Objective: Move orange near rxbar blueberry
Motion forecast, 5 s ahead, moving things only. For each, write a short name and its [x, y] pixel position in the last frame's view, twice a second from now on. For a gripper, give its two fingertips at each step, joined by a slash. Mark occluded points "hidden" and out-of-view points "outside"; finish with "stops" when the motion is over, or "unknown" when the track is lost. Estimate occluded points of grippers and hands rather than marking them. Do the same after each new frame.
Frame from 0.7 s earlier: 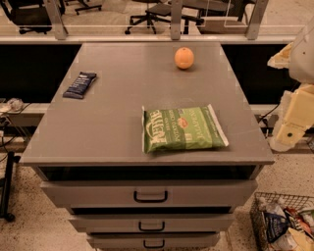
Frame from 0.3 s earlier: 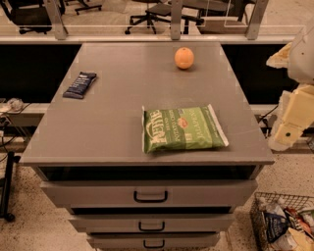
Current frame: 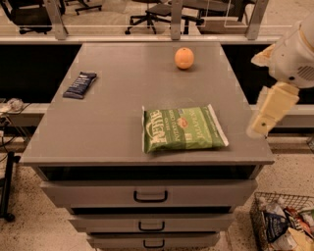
robot gripper: [254, 133]/[253, 60] [225, 110]/[233, 49] [211, 93]/[223, 39] [203, 82]/[219, 31] [197, 76]/[218, 28] [190, 72]/[213, 32] [183, 68]/[208, 35] [177, 65]/[203, 37] [173, 66]/[199, 39] [173, 64]/[185, 51] [173, 62]/[181, 51]

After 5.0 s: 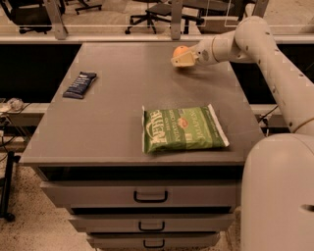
orange: [183, 56] [182, 46] [181, 43] [165, 43] [141, 50] [117, 59] [101, 66] [96, 72] [94, 76] [94, 78] [95, 78]
robot gripper: [173, 62]/[181, 51] [173, 53]/[181, 41] [172, 50]/[180, 38] [156, 51]/[164, 39] [133, 59]/[141, 45] [110, 68]/[117, 53] [94, 75]/[101, 60] [89, 81]/[97, 66] [87, 85]/[94, 70] [85, 90]/[95, 69] [99, 84]/[113, 55]

